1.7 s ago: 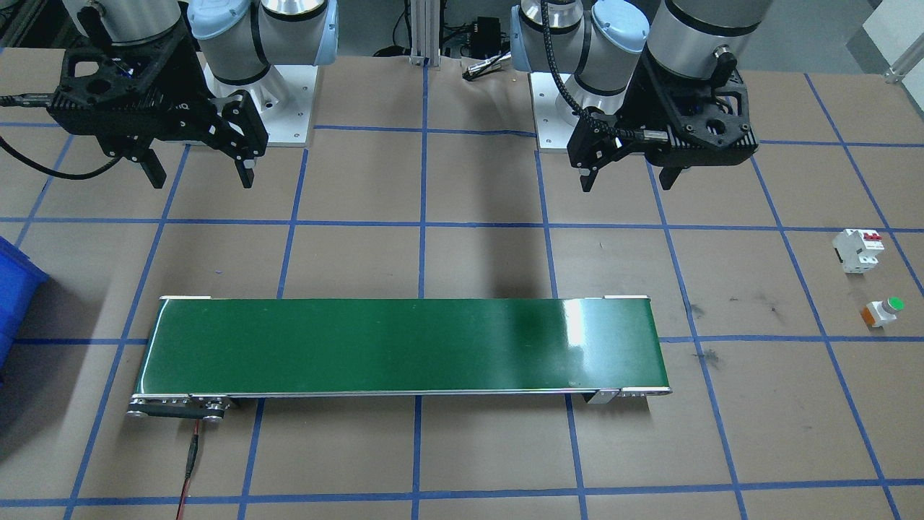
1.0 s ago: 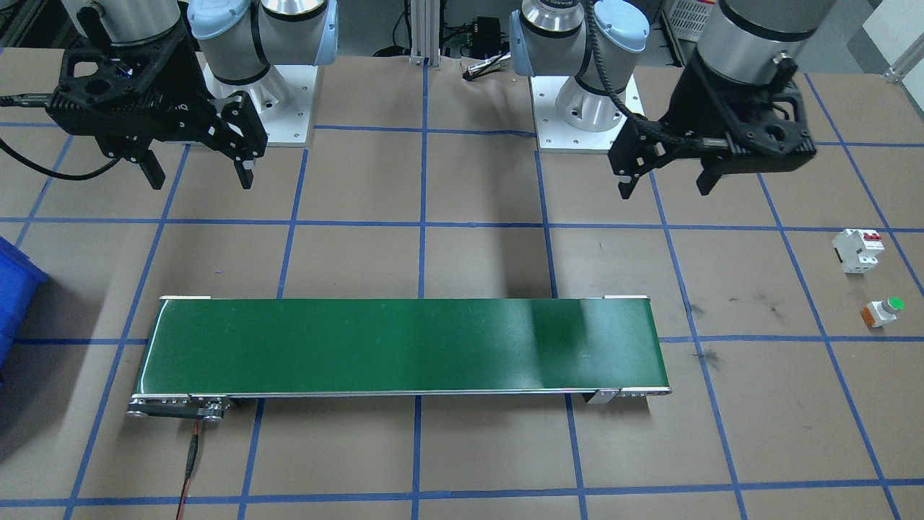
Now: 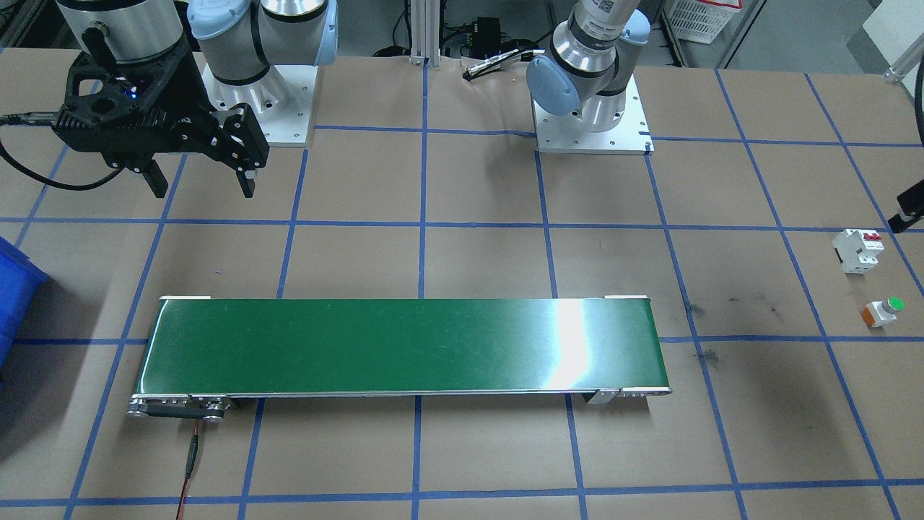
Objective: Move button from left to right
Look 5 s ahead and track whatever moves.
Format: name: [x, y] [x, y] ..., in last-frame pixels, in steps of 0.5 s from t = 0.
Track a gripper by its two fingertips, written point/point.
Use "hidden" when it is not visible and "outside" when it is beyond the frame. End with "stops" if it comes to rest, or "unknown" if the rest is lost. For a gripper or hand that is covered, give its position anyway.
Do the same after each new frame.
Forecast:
green push button: [882, 312] [882, 312] [882, 312] [882, 312] [884, 312] [886, 311] [896, 302] [906, 293] [888, 289] [825, 295] [767, 300]
robot's left gripper: outside/[908, 241] outside/[882, 295] [921, 315]/[874, 312] [917, 325]/[872, 322] [914, 316]/[876, 315] [908, 315]/[881, 314] [898, 314]/[896, 314] [916, 298]/[916, 298] [911, 273]/[911, 273] [845, 282]/[845, 282] [761, 298]/[761, 298]

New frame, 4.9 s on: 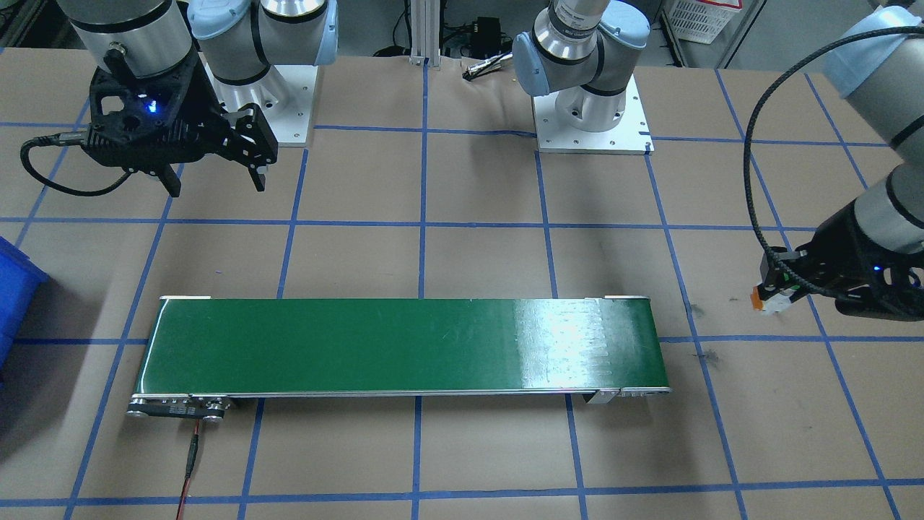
green push button: [772, 299] [743, 304] [714, 310] [675, 319] [619, 338] [614, 340] [607, 342] [589, 342] [565, 342] [532, 342] [501, 342]
robot's left gripper: [771, 297]/[771, 297] [735, 299]/[735, 299] [700, 310]/[700, 310] [665, 323]/[665, 323] [623, 341]/[623, 341] [617, 344]/[617, 344] [618, 360]/[614, 327] [620, 370]/[613, 317] [621, 369]/[614, 317] [634, 344]/[607, 294] [650, 303]/[593, 280]

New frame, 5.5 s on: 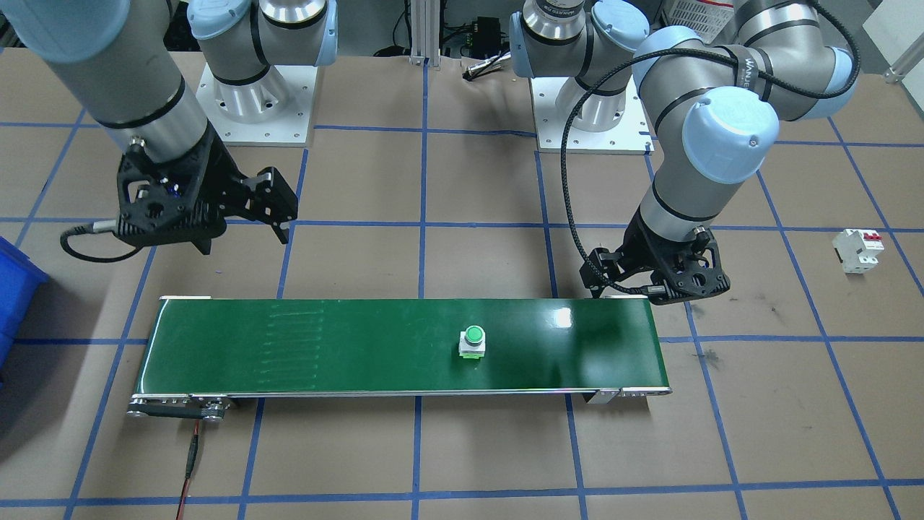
green push button: [472, 342] [444, 342] [417, 342] [389, 343] [362, 344] [333, 344] [307, 345] [285, 348] [271, 350] hidden hidden
robot's left gripper: [652, 284]/[596, 294] [677, 250]/[613, 261] [696, 205]/[620, 214] stops
robot's right gripper: [284, 238]/[211, 249] [305, 279]/[238, 285] [329, 306]/[268, 308] [344, 315]/[286, 315] [347, 333]/[290, 333] [349, 339]/[294, 339] [335, 344]/[289, 345] [290, 349]/[290, 349] [240, 347]/[240, 347] [78, 323]/[78, 323] outside

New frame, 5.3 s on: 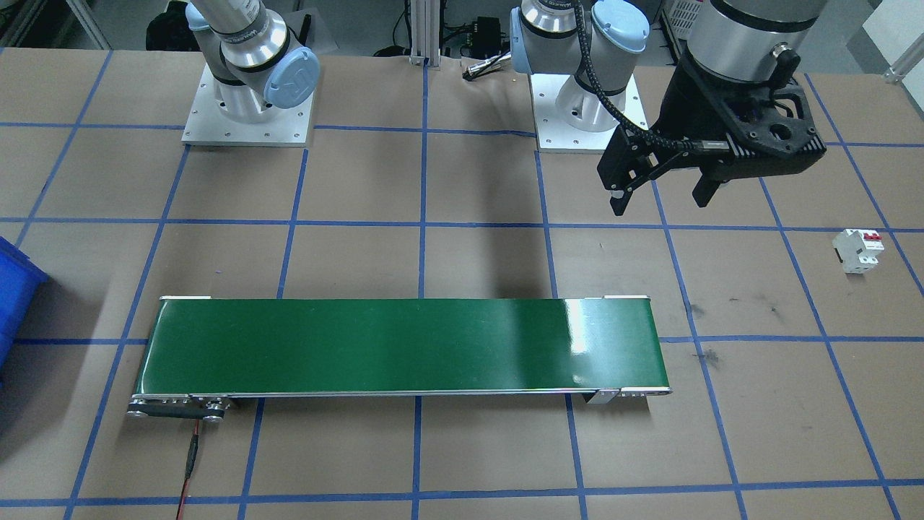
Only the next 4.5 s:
robot's right gripper: outside outside outside outside outside outside outside [63, 213]/outside [231, 195]/[153, 192] [257, 192]/[179, 191]

